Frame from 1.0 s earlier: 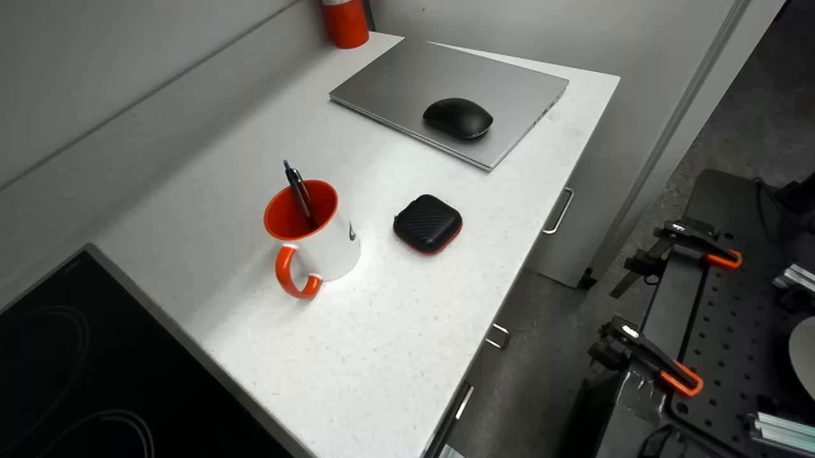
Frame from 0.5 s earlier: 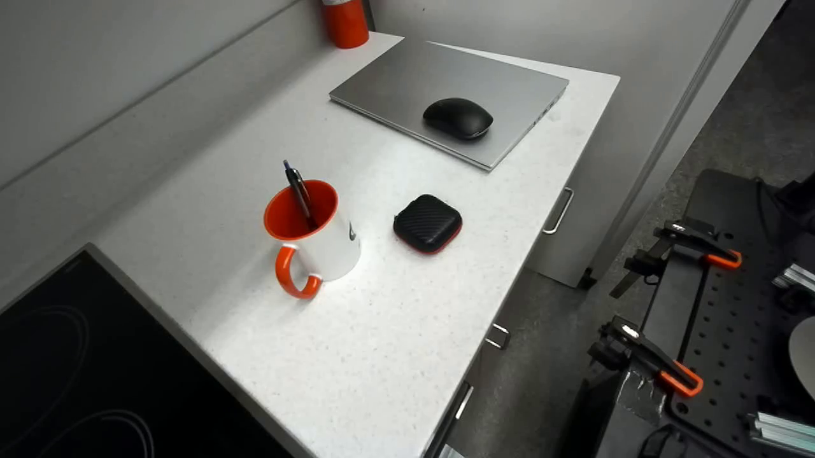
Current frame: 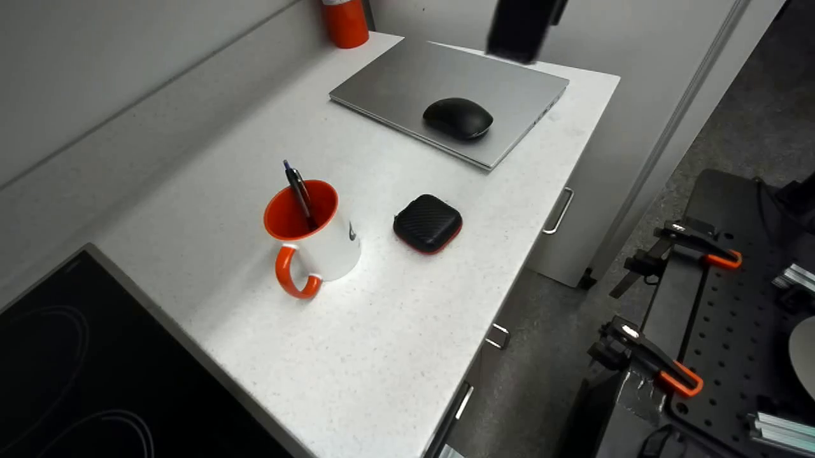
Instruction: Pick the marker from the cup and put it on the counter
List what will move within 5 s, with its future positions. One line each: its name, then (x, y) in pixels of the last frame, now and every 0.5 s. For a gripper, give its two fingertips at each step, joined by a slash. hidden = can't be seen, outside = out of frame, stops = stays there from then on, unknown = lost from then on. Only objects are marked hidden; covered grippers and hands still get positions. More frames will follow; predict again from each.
gripper: (539, 17)/(512, 50) (515, 34)/(481, 70) (450, 65)/(397, 107) (303, 108)/(207, 151) (285, 130)/(191, 170) (322, 136)/(250, 177) (330, 162)/(264, 204) (321, 168)/(256, 208) (311, 165)/(249, 200) (297, 172)/(266, 189) (286, 174)/(278, 178)

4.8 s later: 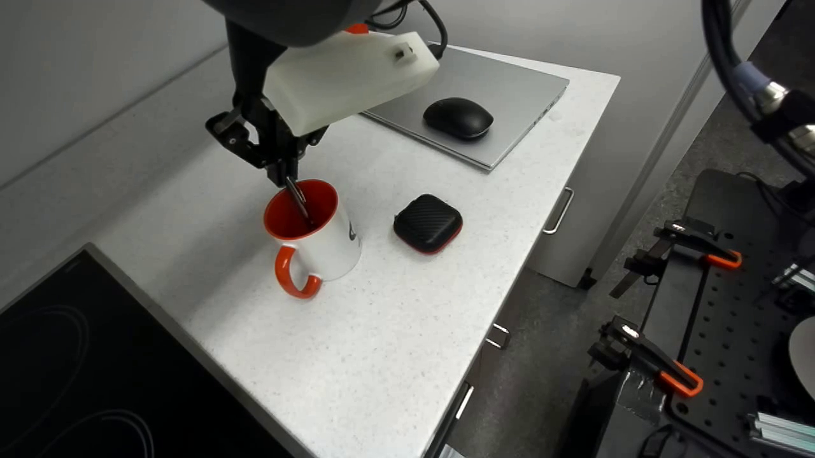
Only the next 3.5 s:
black pen: (304, 210) (298, 174) (292, 139) (332, 107) (366, 129) (360, 163) (346, 201) (340, 205)
gripper: (287, 175)/(278, 179) (275, 164)/(266, 168) (272, 98)/(261, 100) (306, 17)/(295, 17) (365, 83)/(357, 85) (352, 121)/(344, 123) (367, 138)/(337, 144) (379, 125)/(321, 133)

